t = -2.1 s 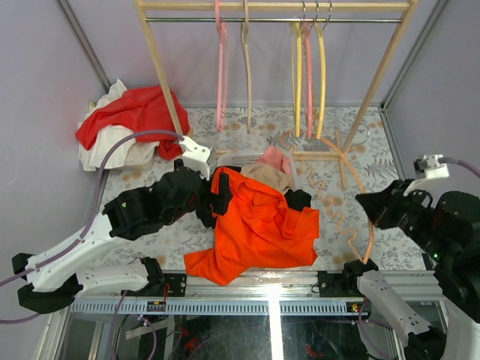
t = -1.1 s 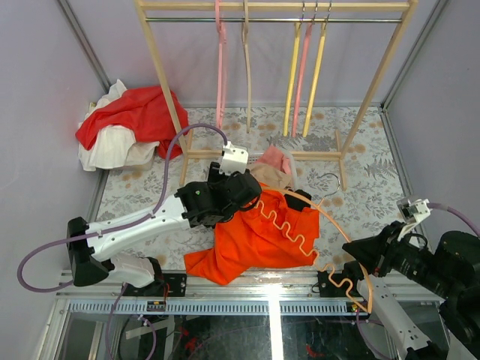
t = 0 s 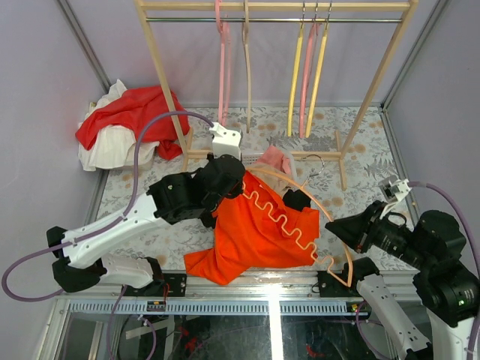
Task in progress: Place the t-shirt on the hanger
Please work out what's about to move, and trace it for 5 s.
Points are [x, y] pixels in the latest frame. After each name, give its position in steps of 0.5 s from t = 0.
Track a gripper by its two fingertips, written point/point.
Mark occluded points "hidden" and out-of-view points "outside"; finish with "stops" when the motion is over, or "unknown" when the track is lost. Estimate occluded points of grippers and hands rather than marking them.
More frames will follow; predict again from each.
orange t-shirt: [252, 228] [250, 227] [249, 226] [250, 226] [249, 227] [249, 225] [249, 225] [249, 227] [249, 229] [246, 223] [243, 189]
orange hanger: [299, 215] [293, 214] [301, 206] [294, 211] [293, 215] [293, 212] [295, 206] [298, 201] [291, 211] [296, 203] [312, 178]
robot's left gripper: [239, 171]/[240, 171] [250, 163]/[251, 164] [243, 165]/[248, 167] [216, 180]/[237, 183] [217, 176]/[236, 176] [228, 177]/[228, 177] [238, 173]/[238, 173] [240, 182]/[240, 182] [242, 184]/[242, 184] [251, 174]/[251, 174] [249, 132]/[249, 132]
robot's right gripper: [327, 221]/[328, 220] [320, 220]/[321, 220] [328, 215]/[329, 215] [322, 218]/[323, 217] [322, 224]/[323, 224] [323, 223]/[324, 222] [321, 211]/[321, 210] [326, 202]/[327, 201] [315, 214]/[315, 213] [326, 205]/[326, 204] [354, 185]/[355, 184]

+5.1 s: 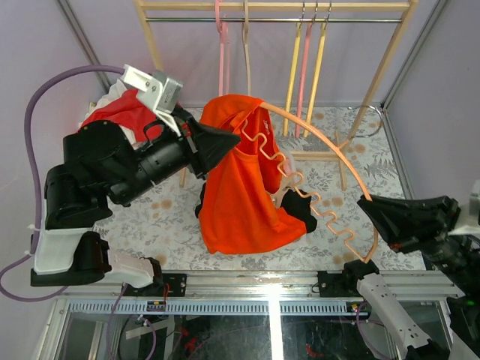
orange t-shirt: [242, 180] [246, 215] [246, 231] [245, 232] [245, 235] [248, 225] [264, 198] [294, 202] [269, 200] [268, 203] [270, 214]
orange hanger: [317, 171] [314, 217] [312, 230] [309, 220] [298, 219] [293, 214] [313, 206] [328, 211] [310, 209] [307, 210] [299, 219]
robot's left gripper: [243, 131]/[243, 131] [258, 188]/[258, 188] [255, 197]/[255, 197] [251, 211]/[251, 211] [261, 199]/[261, 199] [294, 201]/[294, 201] [299, 224]/[299, 224] [298, 226]/[298, 226] [315, 236]/[315, 236] [309, 227]/[323, 246] [267, 191]/[286, 212]
robot's right gripper: [362, 193]/[363, 191] [352, 244]/[352, 242] [337, 239]/[338, 238] [333, 218]/[333, 216] [320, 219]/[321, 218] [314, 214]/[315, 213] [363, 230]/[364, 229] [356, 227]/[356, 226] [343, 221]/[344, 220] [339, 223]/[340, 222] [336, 229]/[336, 228]

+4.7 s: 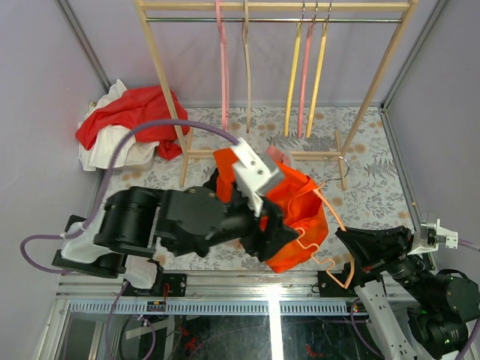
orange t-shirt: [274, 209] [267, 219] [251, 235] [241, 250] [236, 253] [231, 252] [239, 250] [257, 251] [262, 250] [256, 246] [245, 242]
orange hanger: [303, 214] [296, 223] [281, 239] [279, 244] [275, 246] [265, 248] [277, 247] [316, 248] [327, 247] [302, 242] [279, 234]
robot's left gripper: [286, 207]/[301, 226] [258, 186]/[281, 211] [252, 187]/[272, 217] [273, 210]/[281, 226] [269, 210]/[276, 224] [250, 212]/[256, 227] [267, 206]/[273, 222] [311, 205]/[316, 221] [325, 204]/[330, 220] [293, 201]/[298, 217] [266, 192]/[273, 207]
robot's right gripper: [339, 226]/[339, 225] [333, 233]/[333, 232] [323, 241]/[323, 240] [321, 244]/[321, 242] [320, 233]/[321, 225] [321, 213]/[324, 208] [307, 230]/[306, 222] [309, 234]/[306, 223] [308, 223]/[308, 221] [315, 213]/[315, 213] [320, 218]/[320, 218]

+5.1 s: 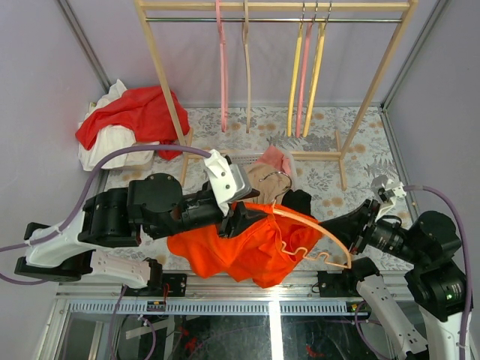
orange t-shirt: [242, 241] [242, 239] [246, 239] [250, 239] [251, 238] [248, 237] [252, 236] [255, 234] [256, 234] [253, 236] [256, 246]
orange hanger: [275, 232] [287, 225] [303, 230] [309, 232] [310, 228] [305, 225] [312, 225] [316, 224] [316, 223] [302, 222] [299, 248]
robot's left gripper: [263, 192]/[270, 207] [274, 187]/[280, 202] [295, 188]/[301, 204] [297, 187]/[303, 203] [297, 185]/[304, 200] [293, 183]/[300, 198] [305, 186]/[311, 201] [310, 183]/[316, 198] [323, 190]/[327, 204] [293, 181]/[298, 194] [266, 172]/[266, 172]
robot's right gripper: [317, 222]/[318, 221] [306, 230]/[308, 222] [306, 224]/[307, 214] [312, 235]/[313, 225] [309, 232]/[312, 223] [309, 231]/[311, 223] [303, 225]/[303, 218] [299, 224]/[300, 214] [297, 212]/[297, 211] [310, 207]/[310, 207] [312, 215]/[312, 215]

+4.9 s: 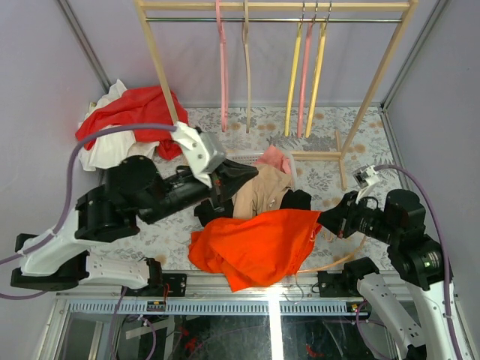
orange t-shirt: [256, 246] [259, 247] [260, 244] [261, 243] [261, 237] [262, 234] [259, 240] [250, 244] [242, 246] [235, 247] [235, 247]
orange hanger: [299, 248] [298, 245] [301, 242] [301, 236] [302, 228] [299, 219] [282, 224] [265, 232] [255, 234] [245, 233] [250, 235]
robot's left gripper: [262, 168]/[262, 168] [274, 215]/[279, 222] [264, 246]/[273, 259] [277, 249]/[286, 265] [287, 250]/[295, 264] [295, 246]/[296, 247] [276, 240]/[276, 240] [251, 257]/[251, 257] [242, 256]/[242, 256] [228, 249]/[228, 249] [231, 258]/[231, 258]
robot's right gripper: [314, 214]/[314, 214] [307, 214]/[307, 214] [306, 200]/[306, 200] [303, 192]/[303, 192] [303, 189]/[303, 189] [303, 186]/[303, 186] [306, 186]/[306, 186] [301, 182]/[301, 182] [294, 184]/[294, 184] [299, 189]/[299, 189] [291, 195]/[291, 195]

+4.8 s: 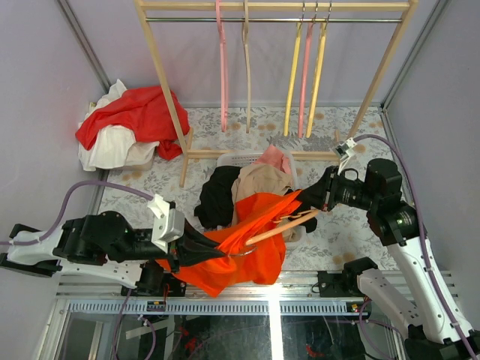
orange hanger: [245, 237] [261, 230] [256, 228] [255, 228] [266, 229] [275, 232] [258, 230] [246, 229] [266, 237] [251, 231] [244, 230]
robot's left gripper: [228, 254]/[228, 254] [241, 253]/[241, 253] [236, 250]/[236, 250] [238, 253]/[238, 253] [247, 255]/[247, 255] [255, 258]/[255, 258] [229, 249]/[229, 249] [225, 251]/[225, 251] [249, 262]/[249, 262] [234, 257]/[234, 257] [223, 252]/[223, 252]
robot's right gripper: [295, 194]/[295, 194] [287, 199]/[287, 199] [293, 194]/[293, 194] [289, 190]/[289, 190] [283, 194]/[283, 194] [278, 197]/[278, 197] [289, 194]/[289, 194] [294, 190]/[294, 190] [281, 196]/[281, 196] [287, 188]/[287, 188] [299, 186]/[299, 186]

